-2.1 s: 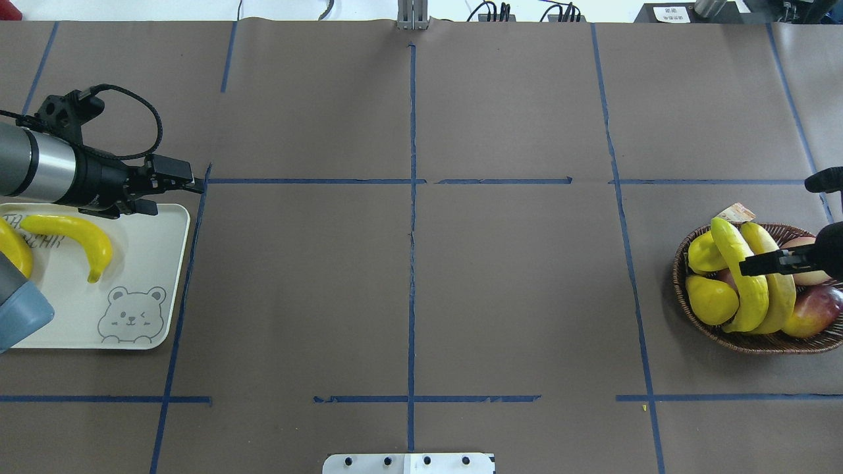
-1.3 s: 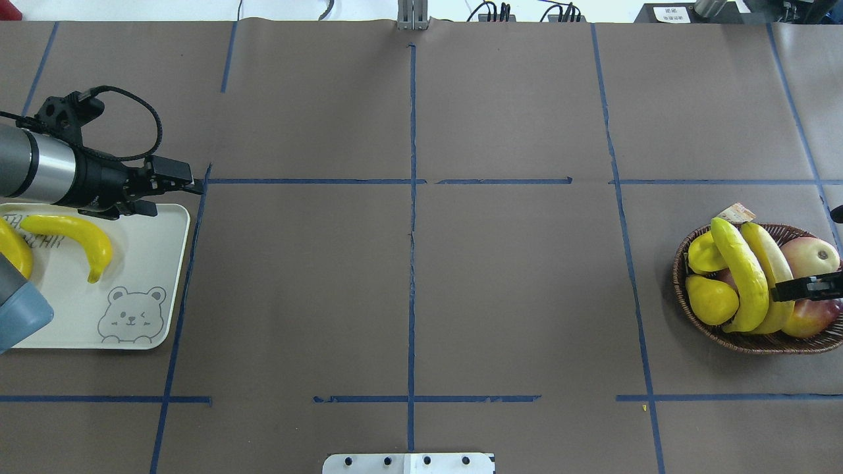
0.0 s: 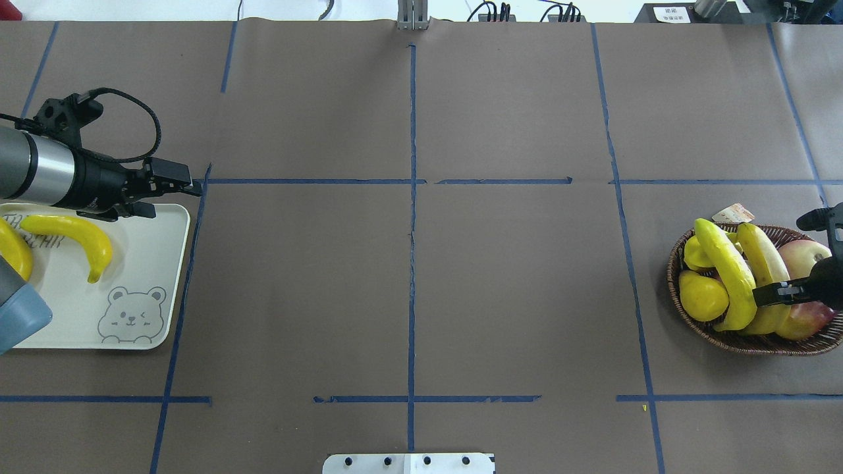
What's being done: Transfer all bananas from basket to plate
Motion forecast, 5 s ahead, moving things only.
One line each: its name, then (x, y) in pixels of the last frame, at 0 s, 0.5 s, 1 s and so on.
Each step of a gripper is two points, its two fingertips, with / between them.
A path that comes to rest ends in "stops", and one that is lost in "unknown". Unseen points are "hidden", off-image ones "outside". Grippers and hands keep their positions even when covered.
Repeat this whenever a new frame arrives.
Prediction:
golden yellow banana: (767, 276) (779, 268) (791, 260) (811, 232) (767, 181) (651, 162) (552, 176) (467, 199) (433, 214) (424, 222) (416, 227)
robot's left gripper: (156, 210)/(199, 191) (157, 210)/(200, 191) (157, 210)/(200, 191) (162, 214)/(205, 194) (185, 208)/(227, 190) (234, 200)/(276, 179) (286, 196)/(328, 171) (326, 194)/(370, 164) (361, 196)/(406, 165) (384, 202)/(429, 173) (388, 204)/(433, 176)
robot's right gripper: (754, 300)/(795, 296) (760, 300)/(783, 298) (774, 295)/(797, 293) (809, 262)/(832, 263) (759, 212)/(778, 213) (634, 183)/(652, 187) (520, 203)/(540, 207) (449, 229)/(470, 231) (419, 243)/(440, 243) (408, 249)/(430, 249) (398, 251)/(420, 251)

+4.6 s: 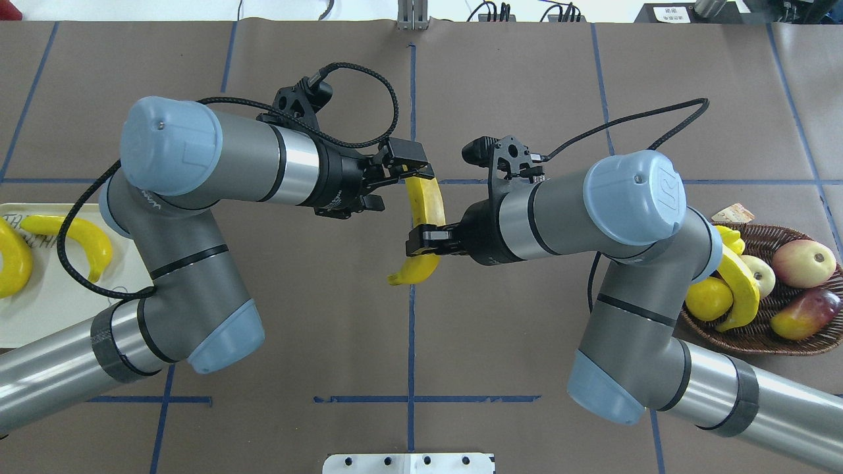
golden yellow banana: (423, 224) (414, 228) (411, 229) (411, 229) (410, 229) (407, 229) (356, 210) (301, 214) (230, 226) (181, 243) (147, 254)
robot's left gripper: (386, 202)/(431, 173) (390, 204)/(433, 177) (399, 203)/(431, 183) (403, 200)/(428, 185) (408, 198)/(424, 188) (403, 197)/(419, 186) (348, 178)/(363, 165) (270, 180)/(286, 166) (209, 196)/(227, 183) (144, 219)/(161, 207) (129, 227)/(145, 215)
robot's right gripper: (406, 250)/(428, 250) (397, 251)/(419, 251) (395, 254)/(417, 254) (395, 253)/(417, 253) (391, 249)/(423, 249) (389, 248)/(441, 249) (430, 233)/(480, 236) (505, 186)/(557, 194) (582, 184)/(639, 184) (631, 188)/(691, 181) (636, 189)/(695, 181)

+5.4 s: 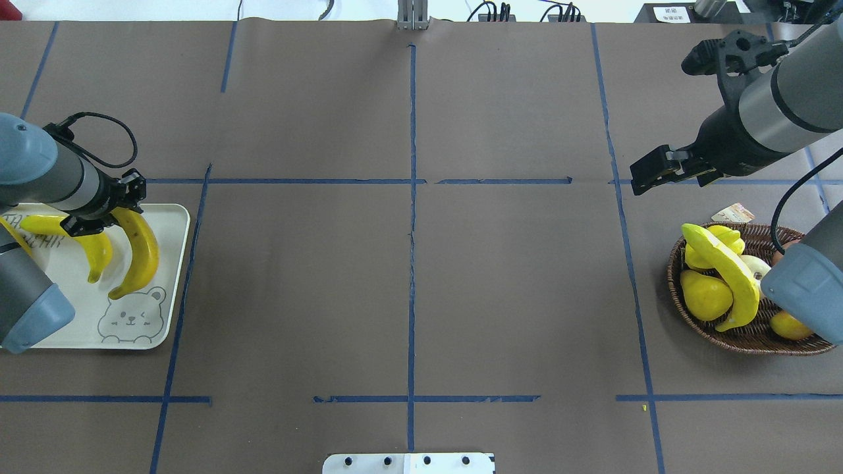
golden yellow banana: (137, 250) (113, 242) stops
robot's left gripper: (107, 213)/(122, 202) (96, 211)/(111, 200) (79, 217)/(119, 189) (73, 203)/(122, 173) (89, 201)/(142, 172) (96, 204)/(150, 176) stops
robot's right gripper: (636, 189)/(695, 181) (635, 189)/(694, 181) (634, 189)/(694, 181) (656, 204)/(716, 194) (717, 245)/(773, 228) (747, 276)/(793, 258) (749, 291)/(785, 272) (732, 283)/(763, 265) (731, 285)/(761, 269) (728, 292)/(756, 276) (725, 298)/(750, 283)

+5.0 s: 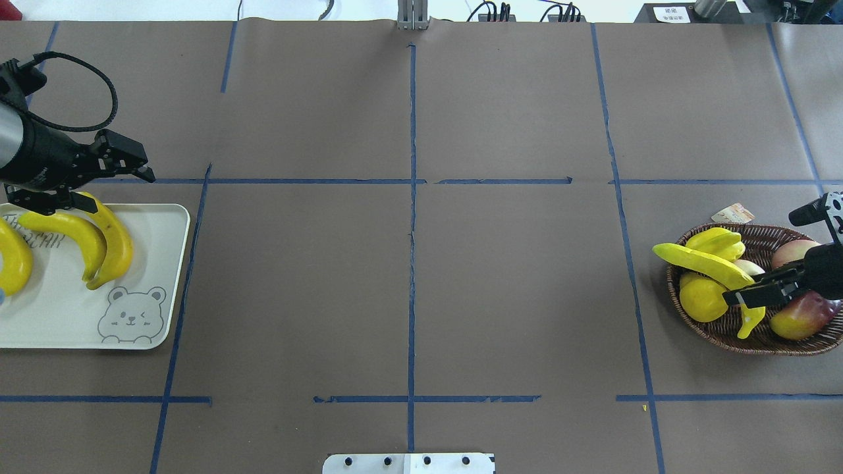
bright yellow banana: (721, 278) (717, 275) (717, 276) (730, 242) (690, 187) (615, 164) (536, 175) (456, 185) (416, 199) (408, 203) (404, 206)
robot's left gripper: (97, 205)/(150, 178) (97, 205)/(150, 178) (97, 206)/(151, 178) (100, 207)/(154, 179) (142, 201)/(195, 176) (202, 193)/(254, 165) (248, 186)/(296, 148) (285, 165)/(324, 116) (318, 161)/(353, 112) (343, 177)/(377, 130) (362, 190)/(397, 143)
robot's right gripper: (725, 298)/(749, 284) (726, 298)/(741, 289) (733, 299)/(745, 291) (756, 269)/(767, 263) (706, 208)/(718, 205) (603, 173)/(618, 174) (508, 179)/(527, 180) (443, 208)/(465, 209) (412, 226)/(435, 227) (399, 232)/(422, 232) (397, 233)/(420, 233)

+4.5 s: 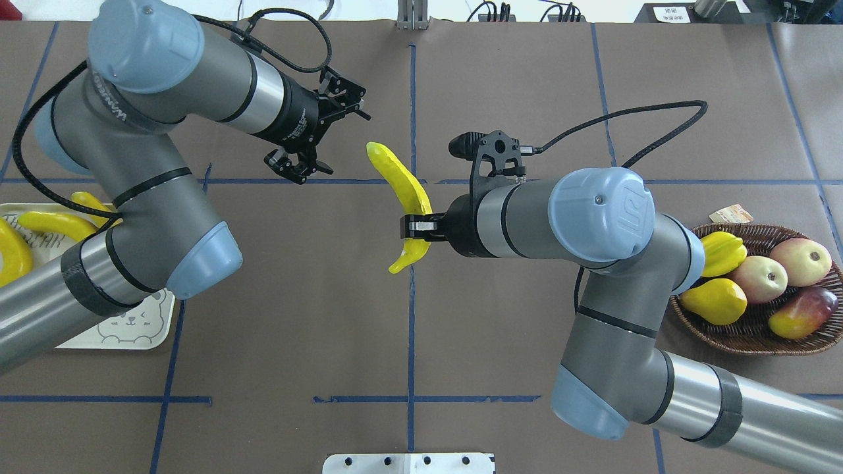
bright yellow banana: (408, 203) (404, 206) (402, 208) (402, 209) (404, 209) (403, 209) (384, 206) (302, 195) (208, 224) (151, 250) (147, 250)
robot's left gripper: (341, 176)/(376, 129) (361, 189)/(396, 143) (373, 188)/(402, 151) (377, 188)/(402, 157) (384, 182)/(397, 165) (384, 181)/(397, 164) (367, 178)/(381, 163) (289, 167)/(302, 153) (202, 189)/(219, 179) (135, 222)/(154, 214) (136, 220)/(152, 210)
robot's right gripper: (400, 231)/(422, 232) (397, 233)/(420, 233) (397, 234)/(420, 234) (396, 234)/(419, 233) (395, 233)/(419, 233) (385, 231)/(432, 231) (390, 225)/(443, 225) (427, 211)/(482, 214) (487, 198)/(543, 196) (520, 199)/(576, 194) (522, 201)/(577, 195)

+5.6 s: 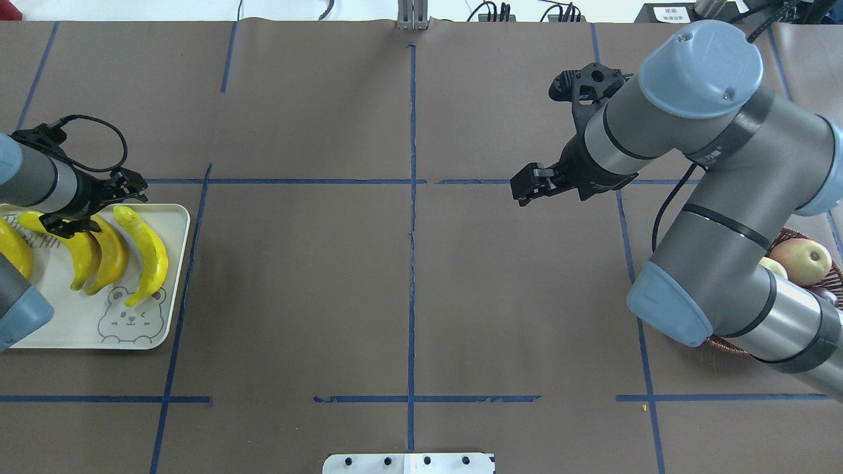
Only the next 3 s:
robot's left gripper: (98, 223)/(140, 197) (44, 184)/(93, 160) outside outside outside outside outside
robot's right gripper: (523, 200)/(578, 194) (560, 194)/(614, 184) (676, 187)/(726, 169) (821, 188)/outside outside outside outside

